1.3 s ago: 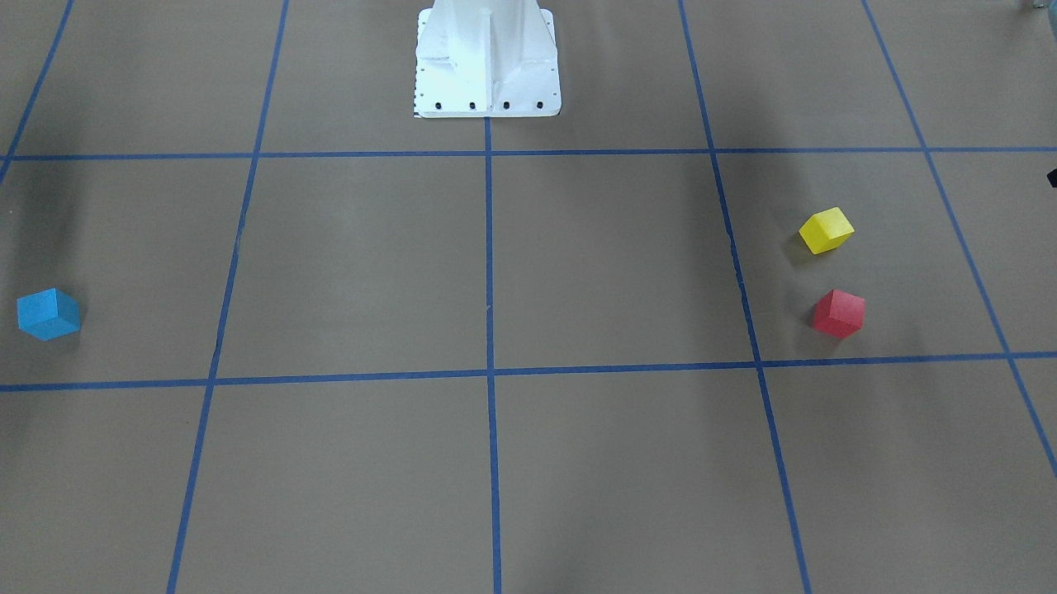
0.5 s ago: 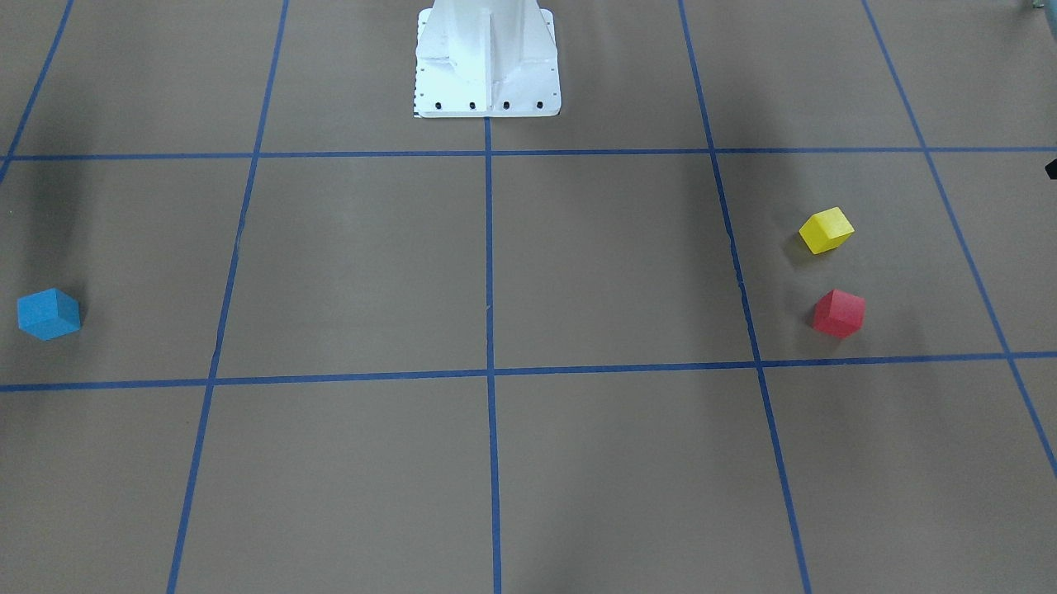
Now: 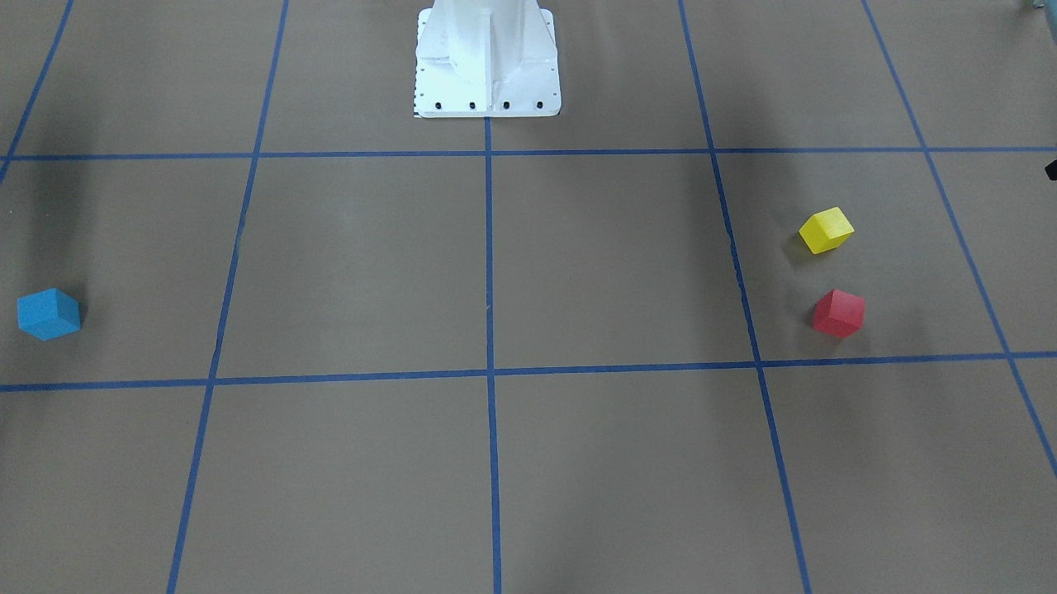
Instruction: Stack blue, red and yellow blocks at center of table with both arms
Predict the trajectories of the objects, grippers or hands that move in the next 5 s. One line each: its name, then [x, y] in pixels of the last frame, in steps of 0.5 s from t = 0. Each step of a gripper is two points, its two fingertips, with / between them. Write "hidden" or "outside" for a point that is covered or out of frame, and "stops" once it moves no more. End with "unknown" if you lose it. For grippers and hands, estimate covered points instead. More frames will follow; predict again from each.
blue block: [48, 314] [48, 314] [48, 314] [48, 314] [48, 314] [48, 314] [64, 318] [141, 324] [271, 323] [423, 304] [460, 298]
robot's right gripper: outside outside [47, 267]/outside [61, 292]/outside [64, 303]/[1, 323] [76, 302]/[17, 320] [84, 306]/[48, 319] [128, 321]/[91, 332] [298, 318]/[261, 322] [451, 298]/[416, 299] [498, 286]/[464, 287]

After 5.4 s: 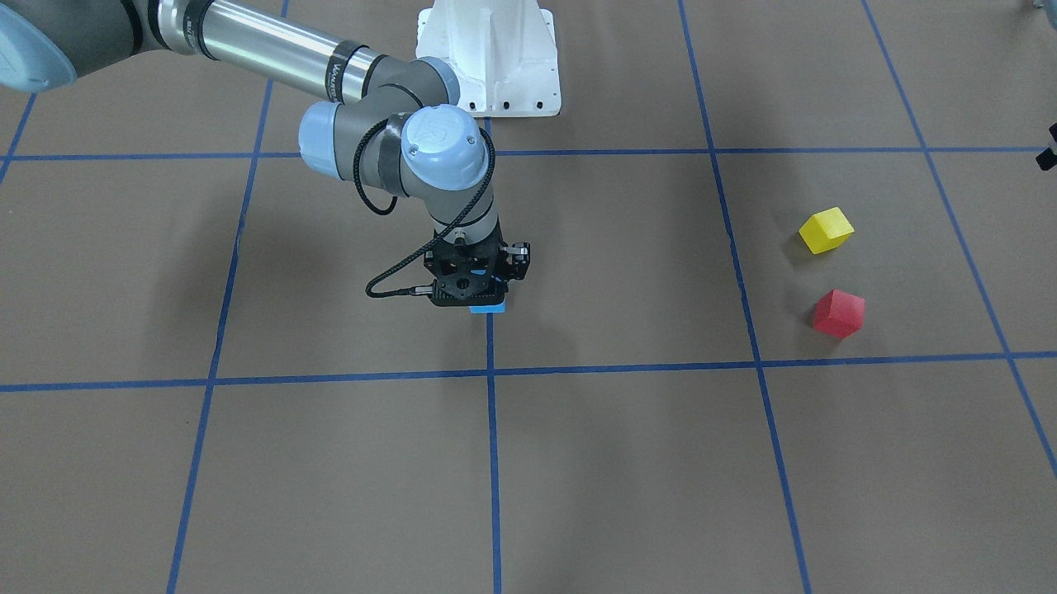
robot's left gripper: outside/[1040, 166] outside/[1040, 165] outside/[1038, 164] outside/[1038, 164] outside/[1038, 163] outside/[1037, 162] outside/[1037, 162] outside/[1037, 162] outside/[1037, 162] outside/[1030, 165] [984, 213]/[926, 208]
robot's right gripper: [504, 290]/[471, 291] [504, 296]/[470, 297] [506, 298]/[472, 300] [504, 300]/[470, 302] [503, 300]/[470, 302] [503, 301]/[470, 303] [503, 301]/[470, 304] [507, 303]/[474, 305] [516, 302]/[467, 305] [510, 294]/[451, 299] [430, 269]/[369, 274]

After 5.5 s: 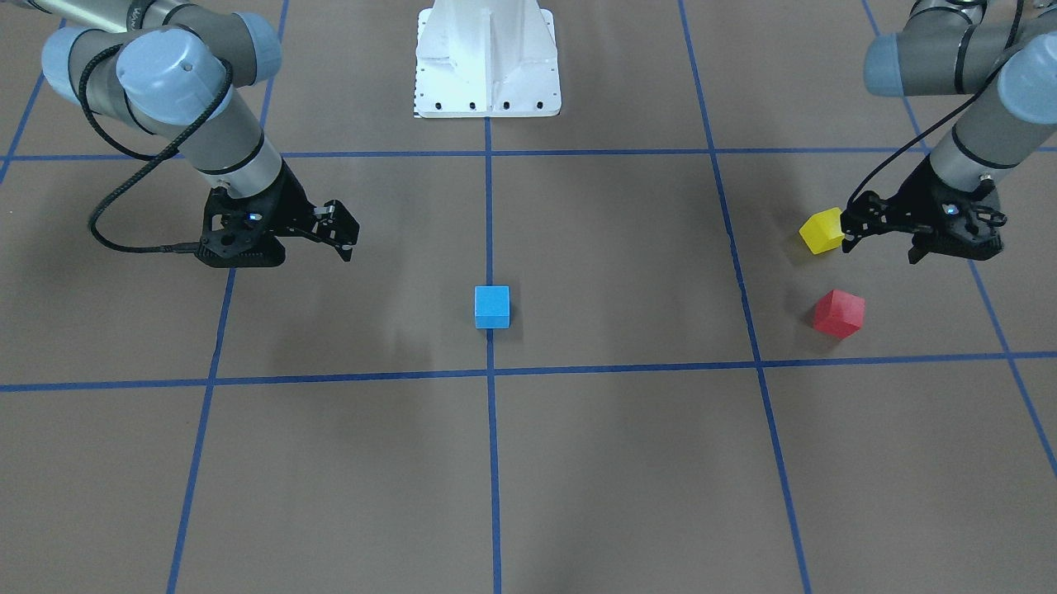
red block: [839, 314] [839, 314] [839, 314] [839, 314] [839, 314] [839, 314] [839, 314] [828, 314] [783, 311] [642, 301] [538, 295]
robot's left gripper: [907, 260]/[846, 249] [865, 290]/[812, 275] [858, 296]/[807, 278] [866, 302]/[814, 283] [867, 307]/[816, 289] [864, 318]/[813, 300] [863, 324]/[815, 308] [852, 322]/[821, 312] [809, 317]/[775, 311] [644, 295]/[609, 292] [544, 304]/[508, 302]
robot's right gripper: [347, 257]/[286, 259] [326, 255]/[265, 255] [324, 256]/[264, 255] [324, 257]/[263, 256] [325, 257]/[264, 256] [325, 257]/[265, 256] [325, 257]/[265, 256] [326, 256]/[266, 255] [314, 255]/[253, 255] [230, 268]/[165, 271] [128, 273]/[59, 277]

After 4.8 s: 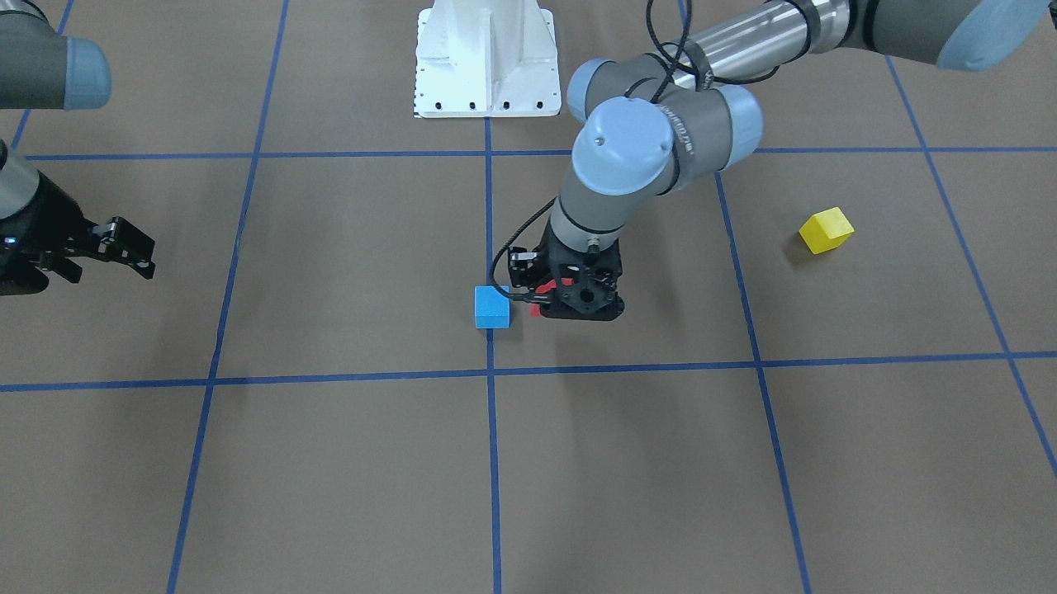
red block: [552, 295] [513, 294] [502, 293] [494, 292] stops
robot's left gripper: [570, 298]/[534, 296] [525, 303]/[490, 301] [516, 297]/[481, 295] [511, 296]/[476, 295] [510, 296]/[475, 295] [509, 297]/[474, 296] [509, 298]/[474, 297] [508, 297]/[474, 296] [508, 297]/[472, 296] [519, 293]/[458, 291] [561, 259]/[498, 255]
robot's right gripper: [154, 273]/[86, 278] [115, 272]/[46, 277] stops

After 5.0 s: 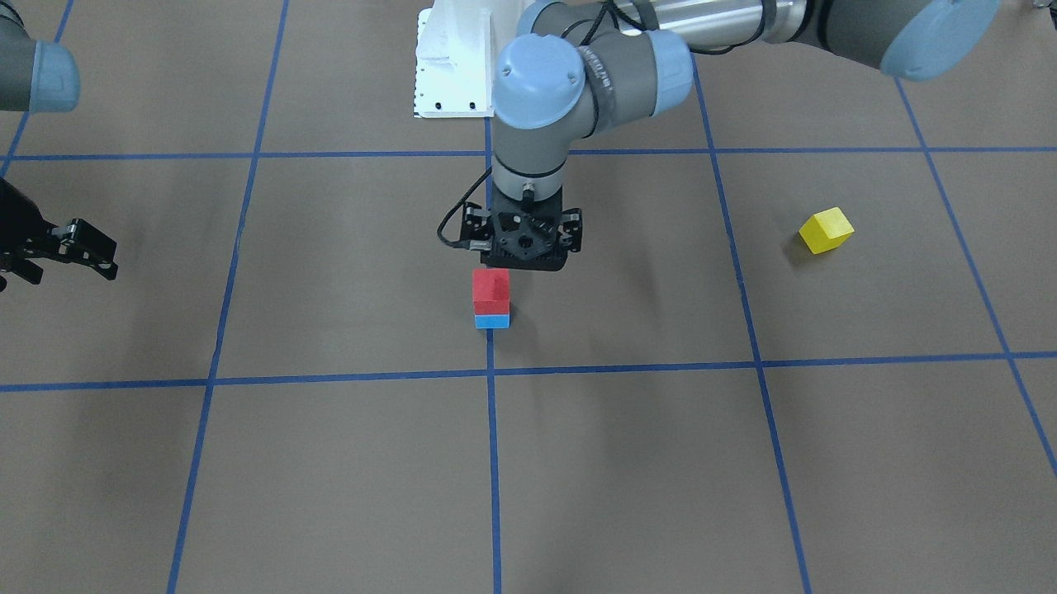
yellow block: [826, 229] [826, 229] [826, 229] [826, 229] [826, 230] [827, 231] [824, 228] [751, 233] [626, 244] [562, 260] [523, 277]
robot's left gripper: [548, 266]/[485, 262] [720, 214]/[660, 204] [842, 202]/[789, 202] [852, 215]/[805, 221] [846, 232]/[800, 240] [846, 234]/[803, 243] [835, 235]/[809, 242] [771, 229]/[742, 236] [613, 250]/[576, 254] [537, 297]/[498, 298] [518, 304]/[480, 305]

